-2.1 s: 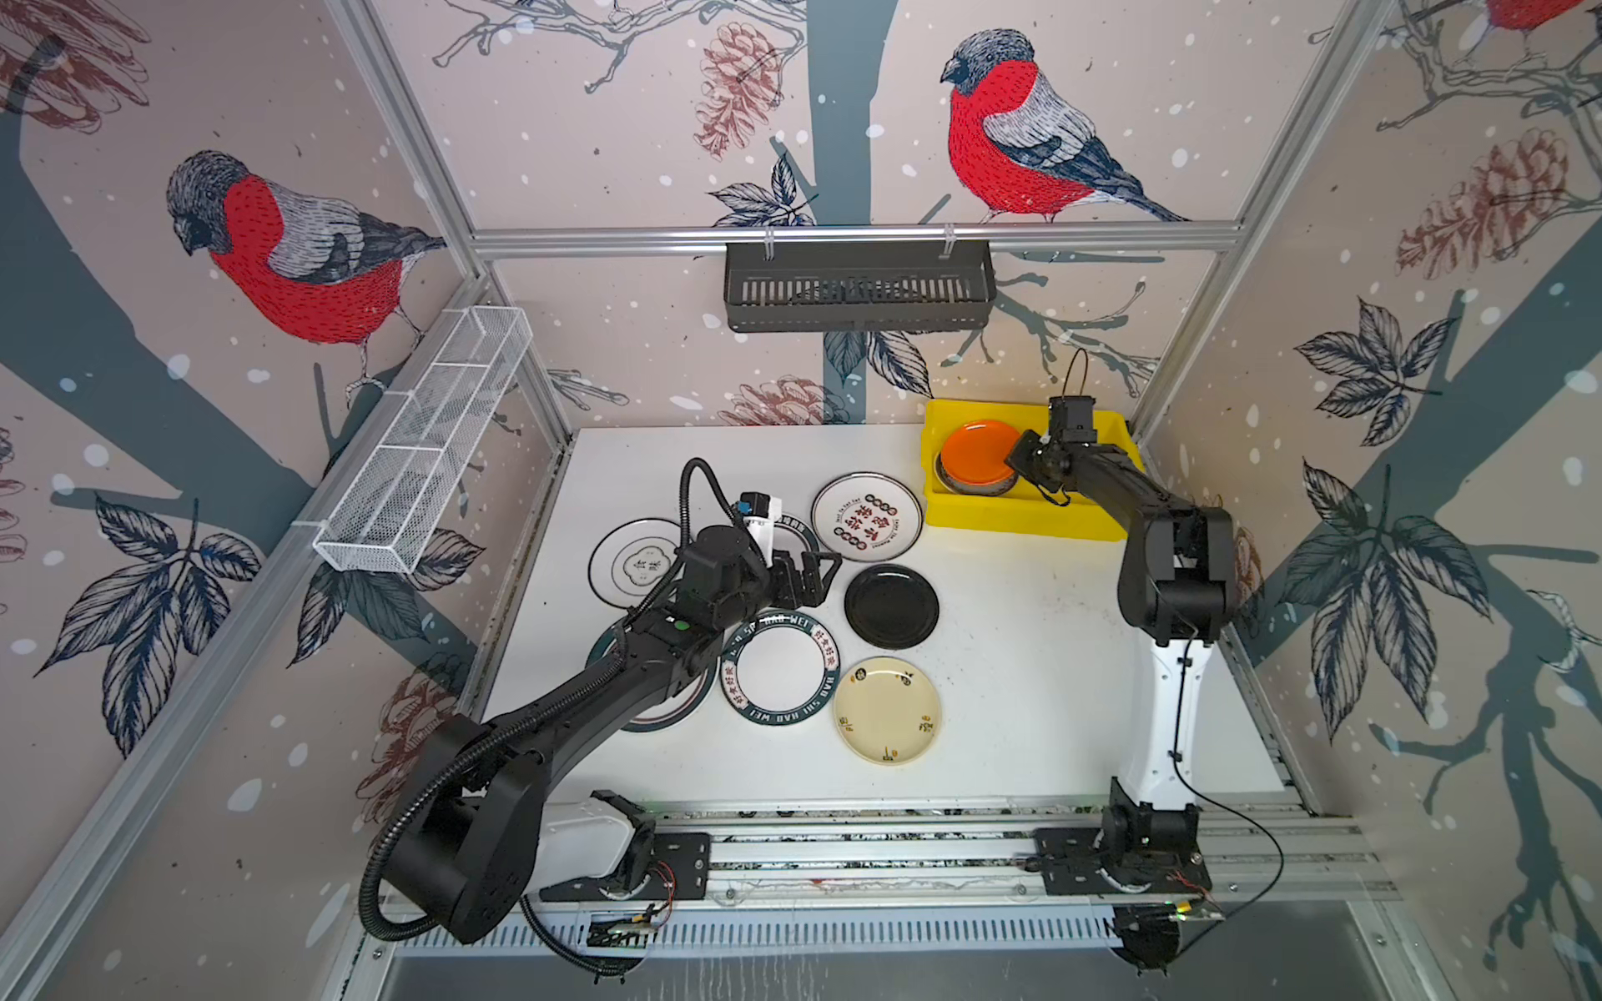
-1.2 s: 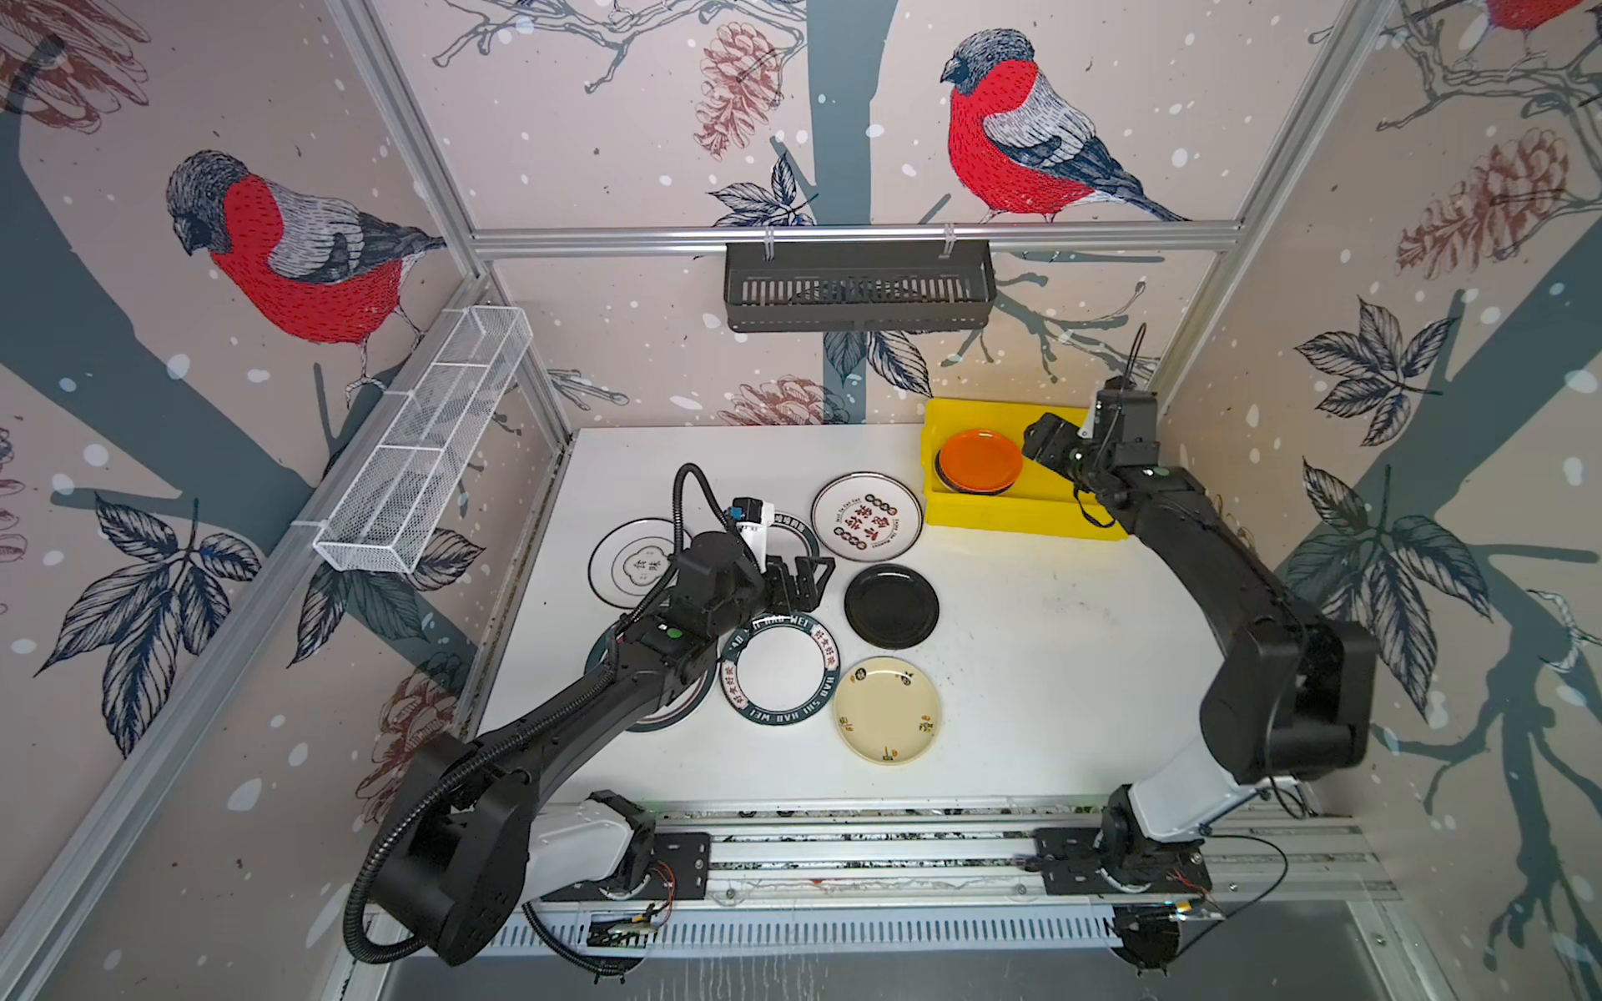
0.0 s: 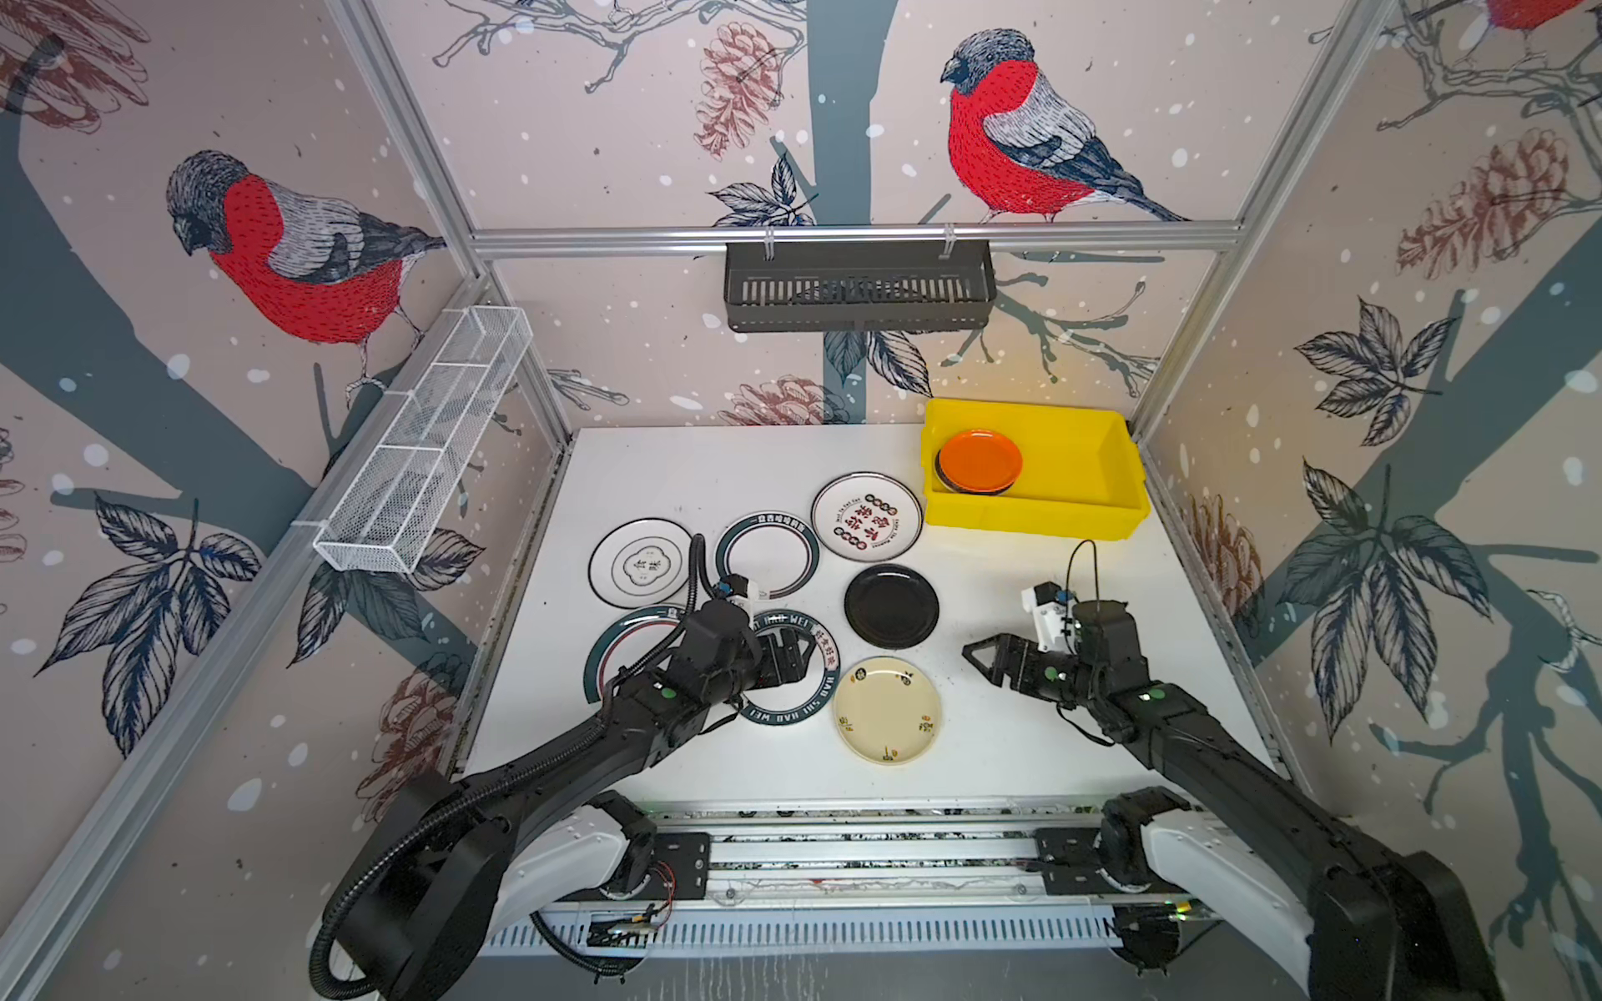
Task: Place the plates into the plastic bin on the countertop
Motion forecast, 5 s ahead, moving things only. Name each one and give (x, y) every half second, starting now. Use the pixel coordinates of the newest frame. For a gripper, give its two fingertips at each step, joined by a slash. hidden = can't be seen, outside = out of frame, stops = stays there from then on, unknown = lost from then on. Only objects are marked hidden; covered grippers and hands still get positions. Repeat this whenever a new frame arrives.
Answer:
cream plate: (886, 708) (886, 708) (886, 708) (886, 708) (886, 709) (887, 710) (892, 704) (906, 691) (946, 623) (981, 506) (996, 448)
left gripper: (816, 636)/(798, 678) (816, 644)/(798, 684) (818, 644)/(800, 686) (823, 641)/(805, 684) (826, 641)/(809, 681) (826, 640)/(809, 681) (828, 639)/(811, 681) (831, 633)/(811, 678) (834, 623)/(813, 668) (831, 616)/(811, 663) (831, 603)/(813, 651)
right gripper: (961, 651)/(994, 683) (945, 697)/(975, 727) (937, 714)/(963, 740) (930, 718)/(953, 739) (925, 719)/(942, 735) (922, 722)/(932, 730) (930, 715)/(938, 722) (944, 703)/(951, 713) (981, 646)/(989, 656) (1014, 528)/(1019, 538) (1024, 463)/(1019, 473)

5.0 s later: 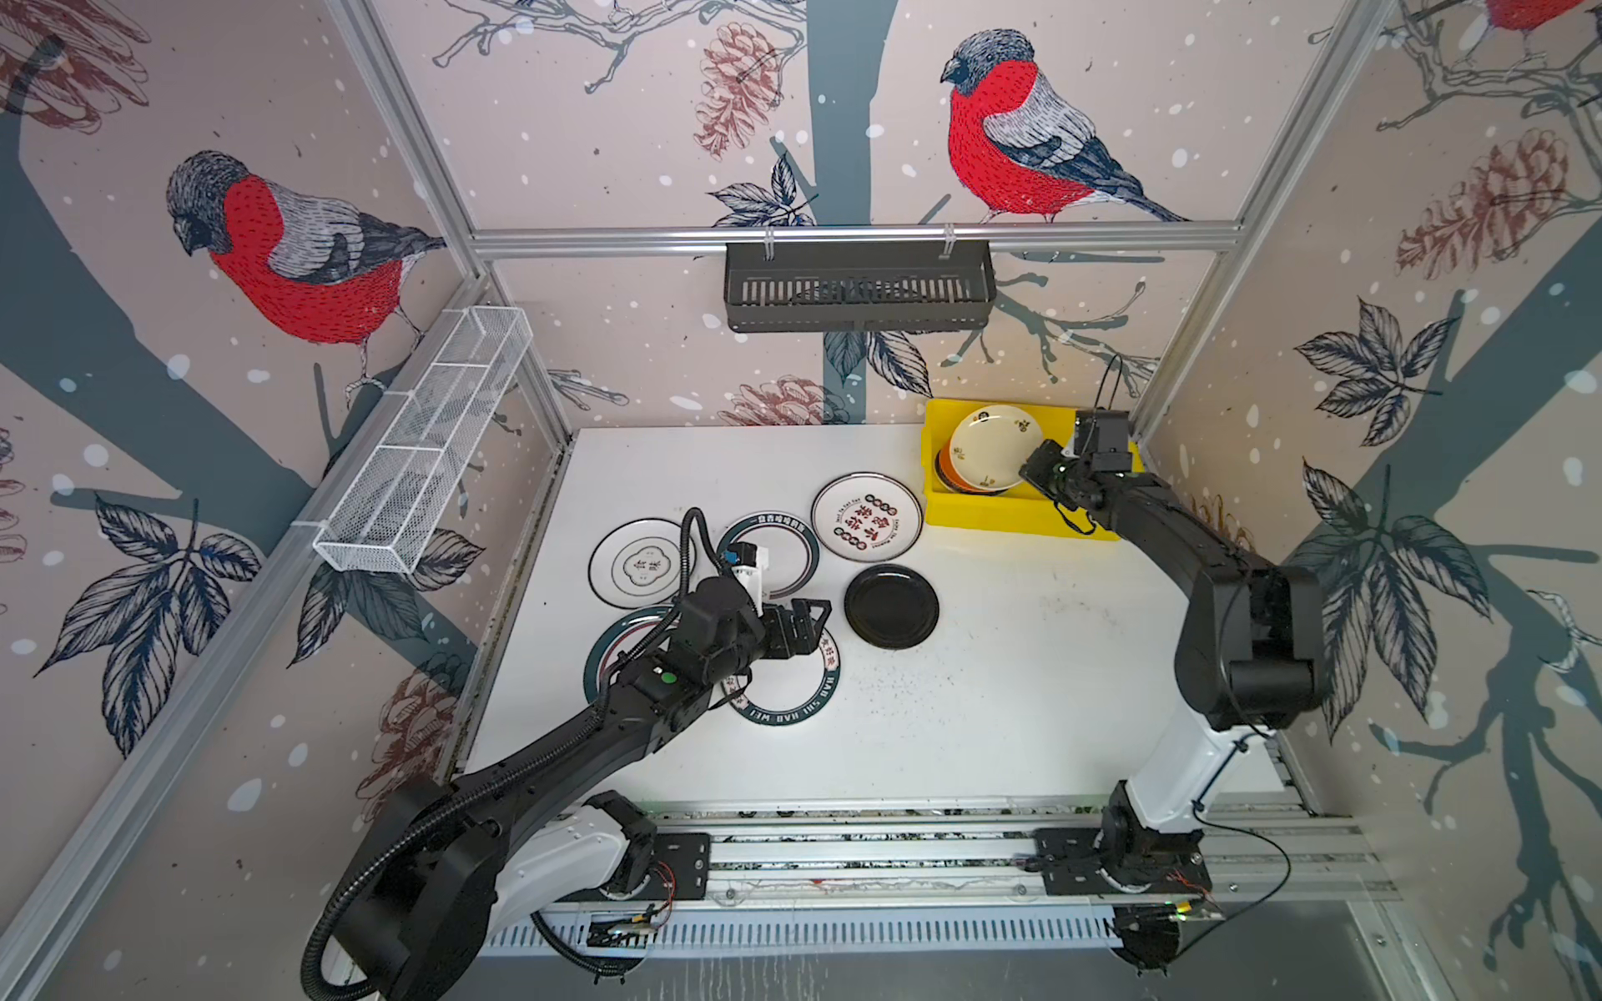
left gripper: (831, 603)/(813, 651) (833, 599)/(816, 644) (833, 596)/(815, 641) (829, 596)/(811, 641) (821, 598)/(801, 646) (811, 598)/(791, 648) (801, 606)/(784, 656) (799, 610)/(782, 659) (798, 613)/(781, 661) stops
right gripper: (1024, 463)/(1019, 473) (1013, 450)/(1008, 460) (1010, 442)/(1000, 459) (1015, 425)/(1001, 454) (1024, 450)/(1026, 485) (1024, 518)/(1036, 561) (971, 593)/(996, 631) (951, 602)/(968, 634) (938, 609)/(948, 636) (935, 612)/(942, 635) (930, 615)/(935, 630)

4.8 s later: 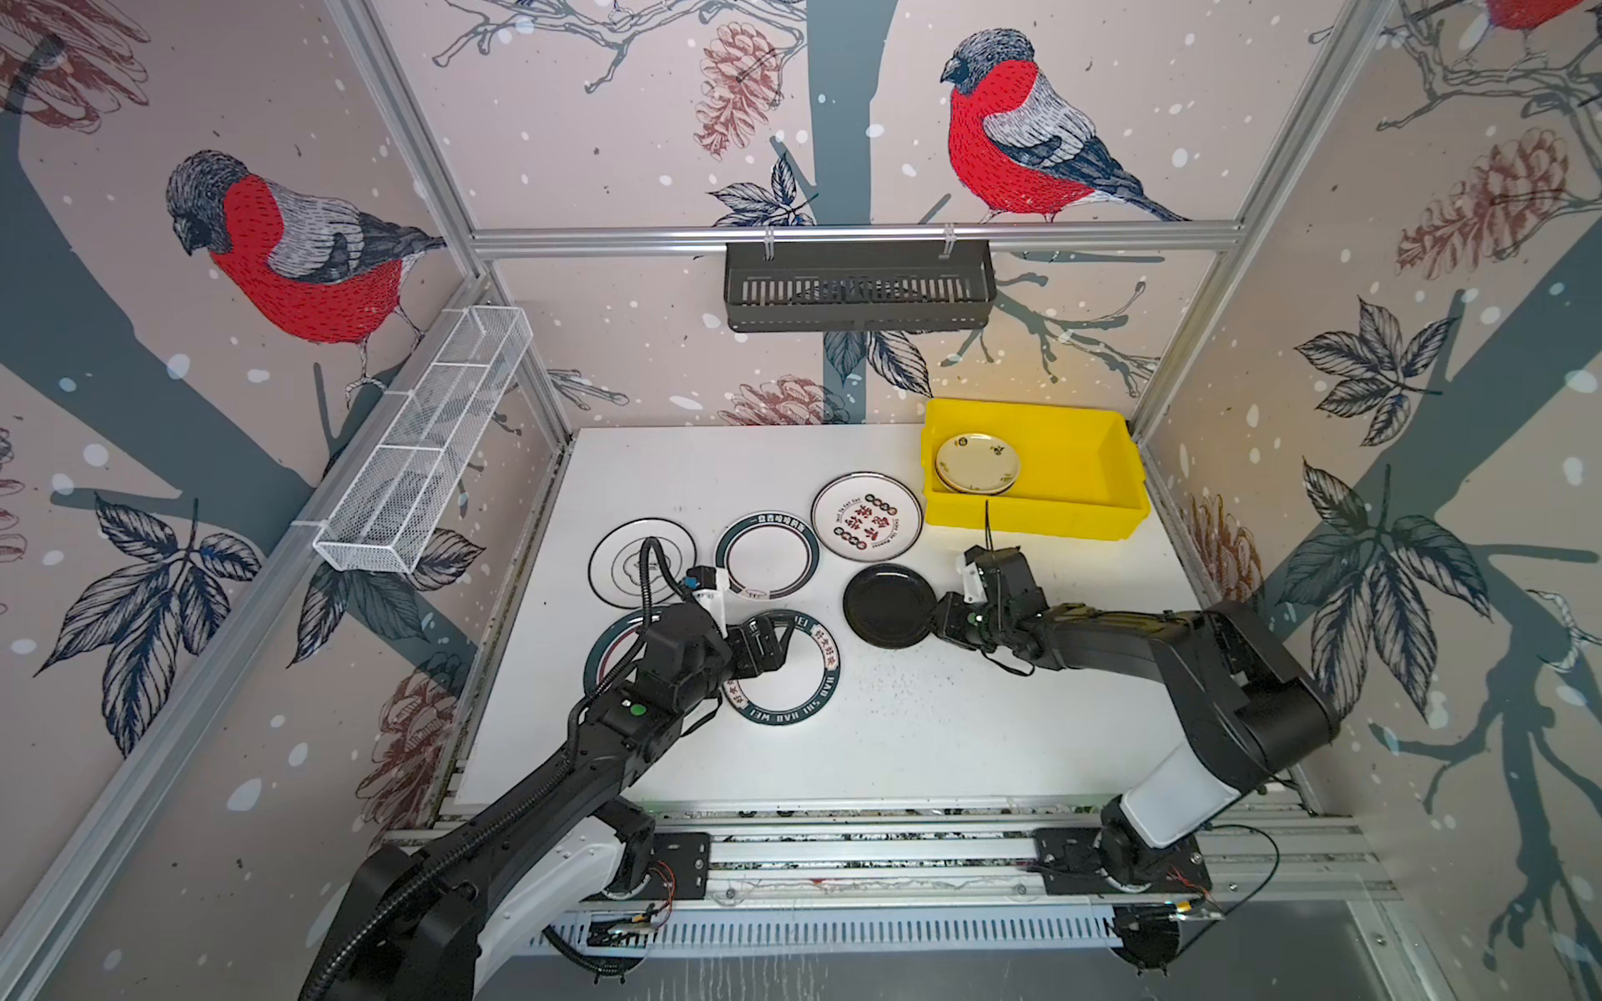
black plate: (889, 606) (884, 609) (887, 603) (923, 544) (982, 450) (993, 449) (983, 458) stops
right gripper: (934, 613)/(939, 633) (928, 616)/(932, 626) (933, 604)/(936, 613) (970, 550)/(971, 560) (1028, 469)/(1026, 479) (1023, 450)/(1018, 460) (1017, 438)/(1009, 454) (1020, 415)/(1007, 445) (994, 526)/(1010, 560) (929, 552)/(945, 584) (875, 559)/(890, 587)

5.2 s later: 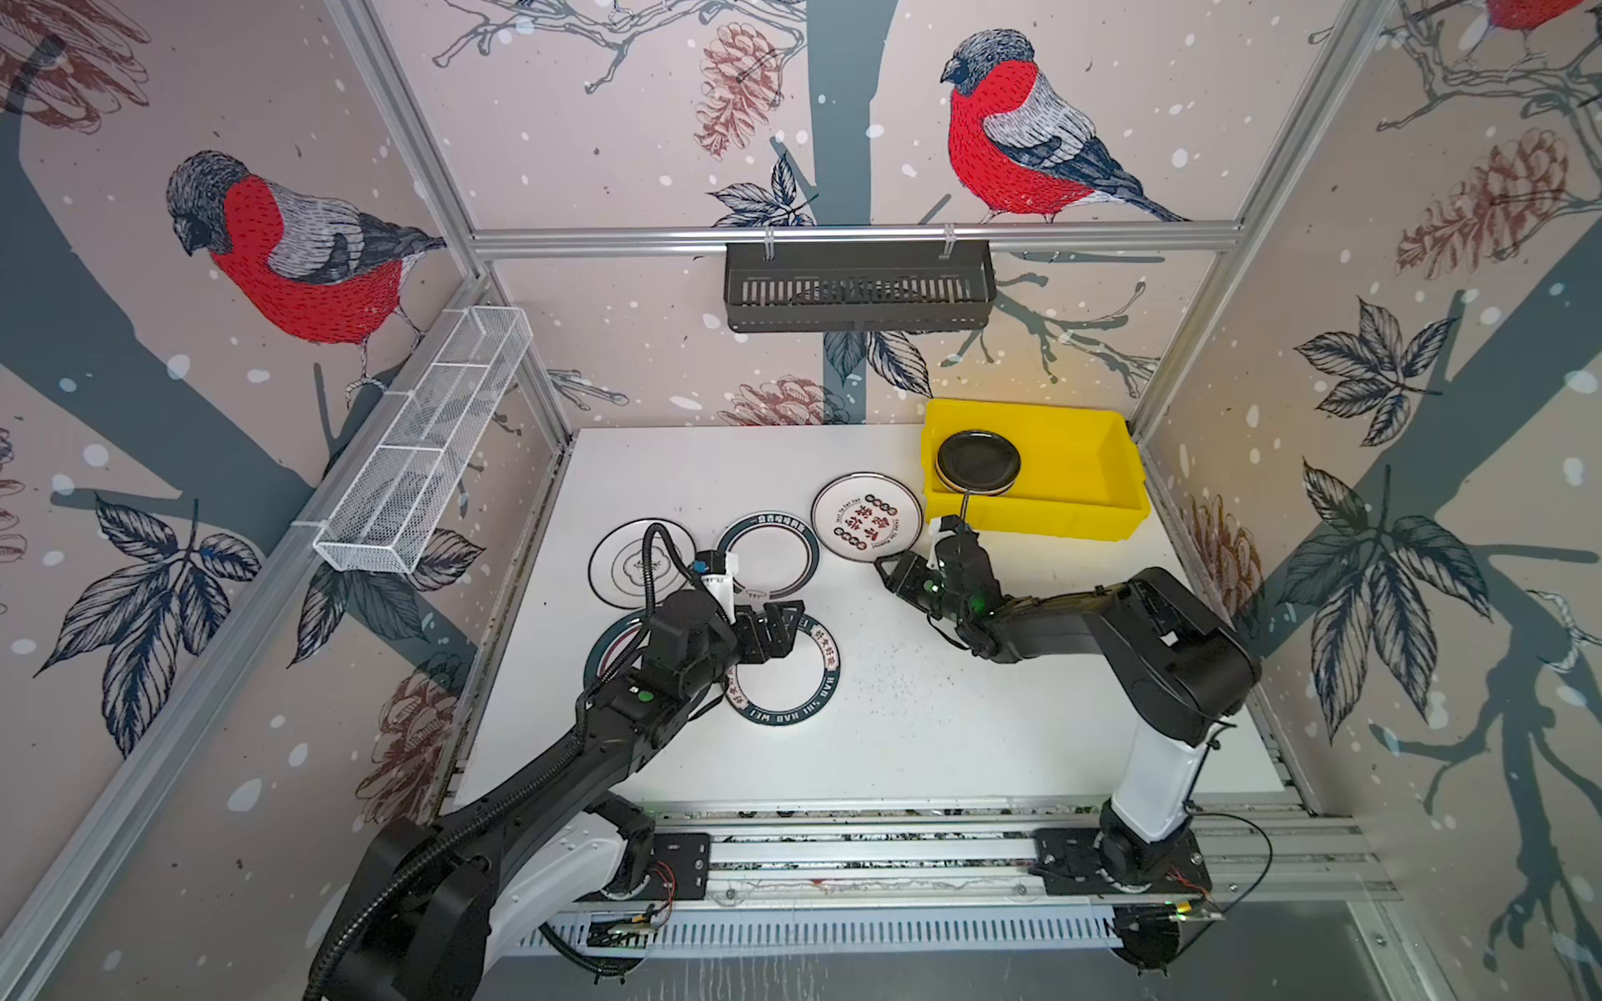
white plate with red characters: (866, 516) (866, 516) (866, 516) (866, 516) (866, 516) (856, 521) (842, 514) (866, 488) (952, 455) (1001, 448) (993, 444)
right gripper: (874, 561)/(889, 586) (882, 553)/(893, 575) (889, 546)/(896, 564) (893, 543)/(898, 561) (894, 543)/(899, 556) (889, 543)/(894, 554) (881, 534)/(886, 544) (906, 515)/(909, 526) (985, 494)/(982, 504) (1025, 473)/(1021, 483) (1017, 455)/(1011, 466)

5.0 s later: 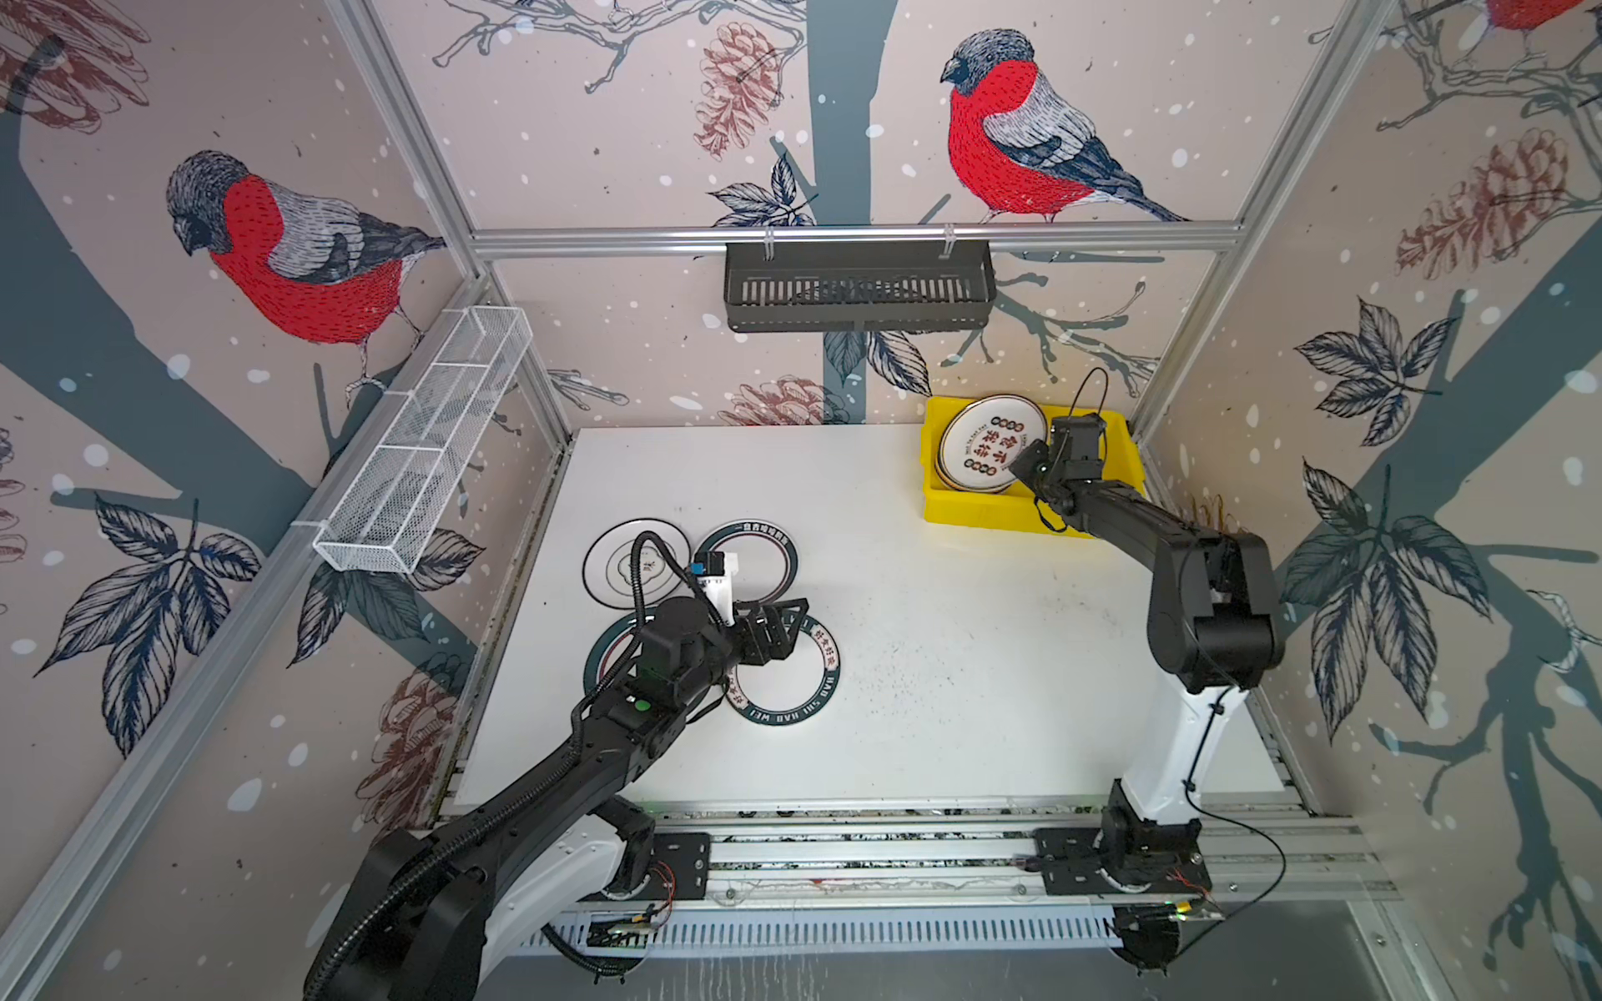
plate with wide green lettered rim: (778, 666) (778, 666) (778, 666) (778, 666) (778, 666) (778, 666) (778, 666) (778, 666) (791, 656) (824, 641) (884, 622)
left gripper: (809, 601)/(789, 656) (806, 598)/(789, 656) (800, 600)/(783, 654) (789, 614)/(774, 662) (785, 625)/(770, 670) (784, 631)/(768, 673) (784, 631)/(768, 673) (784, 631)/(768, 673) (784, 632)/(768, 673) (786, 631)/(771, 671) (796, 623)/(779, 664)
right gripper: (1016, 458)/(1011, 468) (1033, 411)/(1014, 442) (982, 489)/(990, 529) (896, 595)/(922, 629) (850, 624)/(872, 650) (825, 636)/(841, 657) (824, 636)/(834, 653) (826, 638)/(831, 648) (840, 633)/(844, 643) (874, 624)/(877, 634) (934, 612)/(936, 622)

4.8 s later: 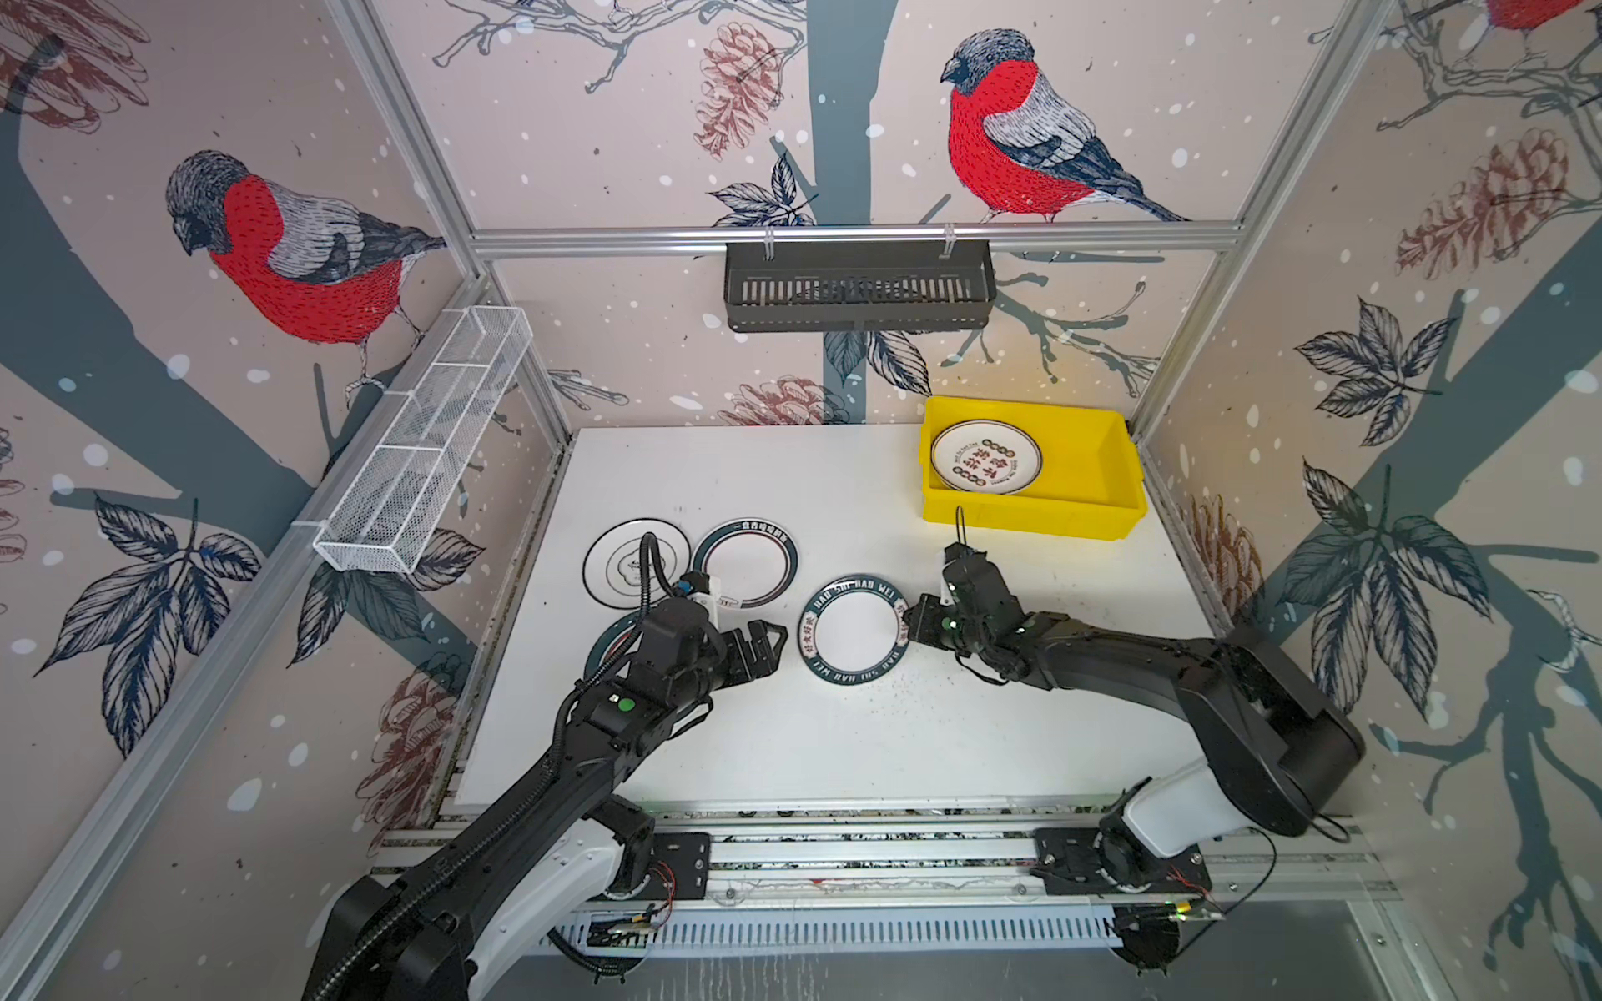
plate with wide green lettered rim: (854, 631) (919, 613) (952, 592) (981, 568) (997, 527) (1009, 483) (1007, 455) (990, 455) stops
left gripper: (789, 628)/(773, 668) (804, 618)/(786, 658) (812, 606)/(792, 648) (816, 601)/(796, 644) (816, 599)/(797, 642) (817, 596)/(799, 639) (819, 588)/(802, 630) (821, 588)/(804, 628) (817, 589)/(802, 631) (807, 592)/(794, 638) (786, 583)/(779, 625)
right gripper: (904, 616)/(906, 626) (969, 608)/(971, 618) (1004, 591)/(1007, 601) (1035, 570)/(1040, 580) (1051, 533)/(1055, 543) (1061, 492)/(1063, 503) (1055, 460)/(1055, 470) (1039, 458)/(1041, 471) (1033, 452)/(1043, 480) (1030, 486)/(1046, 527) (986, 550)/(1015, 591)

